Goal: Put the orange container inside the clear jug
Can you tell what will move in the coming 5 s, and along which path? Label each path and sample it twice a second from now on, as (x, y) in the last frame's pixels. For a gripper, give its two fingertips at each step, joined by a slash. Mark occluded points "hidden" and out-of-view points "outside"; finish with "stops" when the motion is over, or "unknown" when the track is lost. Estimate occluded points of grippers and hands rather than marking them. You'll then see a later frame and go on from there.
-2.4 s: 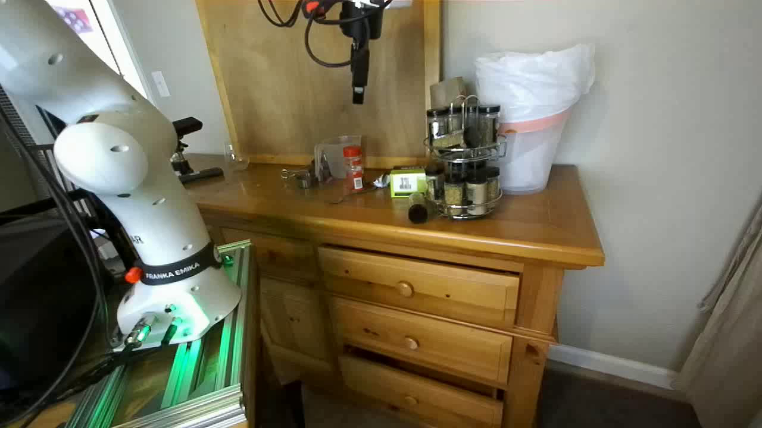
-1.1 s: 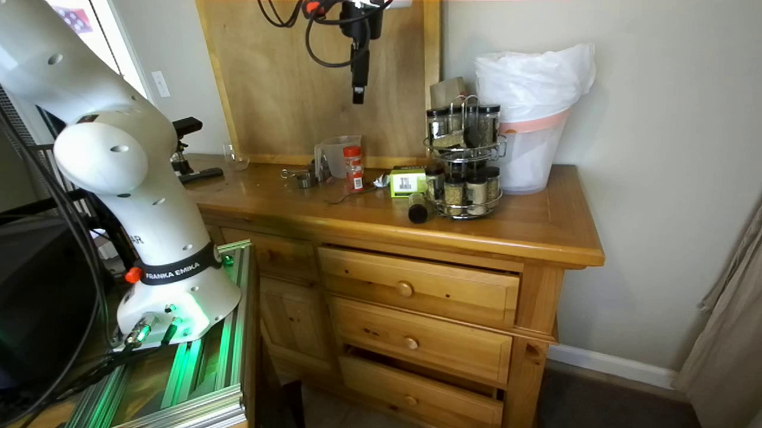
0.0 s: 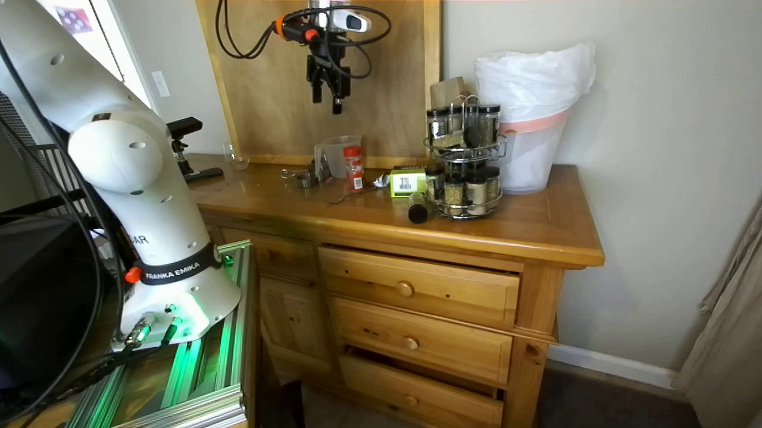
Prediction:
orange spice container: (354, 169) (354, 169) (354, 169) (354, 169) (354, 169) (354, 169) (353, 169) (352, 169) (345, 147) (336, 105) (330, 109)
gripper: (337, 114)/(319, 104) (343, 114)/(322, 106) (354, 123)/(329, 119) (355, 128)/(330, 124) (360, 132)/(335, 130) (362, 148)/(336, 149) (364, 152)/(339, 153) (361, 157)/(345, 157) (352, 135)/(337, 136) (338, 84)/(322, 88) (334, 98)/(319, 102)

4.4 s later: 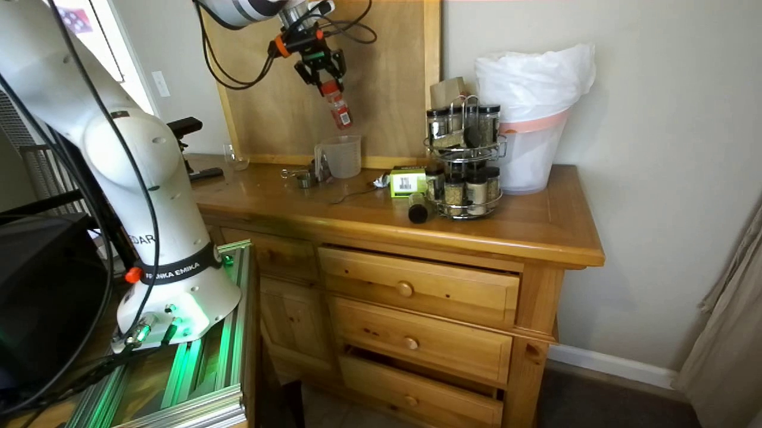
orange spice container: (337, 105) (330, 106) (333, 127) (335, 141) (336, 151) (346, 154) (353, 155) (355, 156) (357, 157) (360, 157) (364, 155)
clear plastic jug: (341, 157) (341, 157) (341, 157) (341, 157) (341, 157) (346, 157) (351, 158) (353, 158) (357, 159) stops
gripper: (342, 90)/(326, 94) (333, 91)/(318, 96) (337, 118)/(322, 121) (339, 124)/(324, 128) (341, 138)/(325, 141) (348, 144)/(333, 147) (360, 141)/(345, 145) (359, 141)/(344, 145) (368, 143)/(353, 147) (362, 143)/(347, 147) (371, 141)/(355, 144)

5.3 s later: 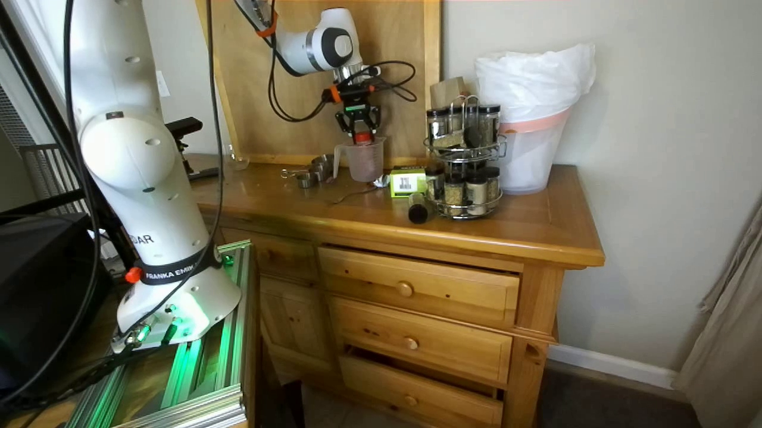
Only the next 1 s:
gripper: (373, 141)/(357, 143) (376, 138)/(353, 141) (373, 122)/(348, 126)

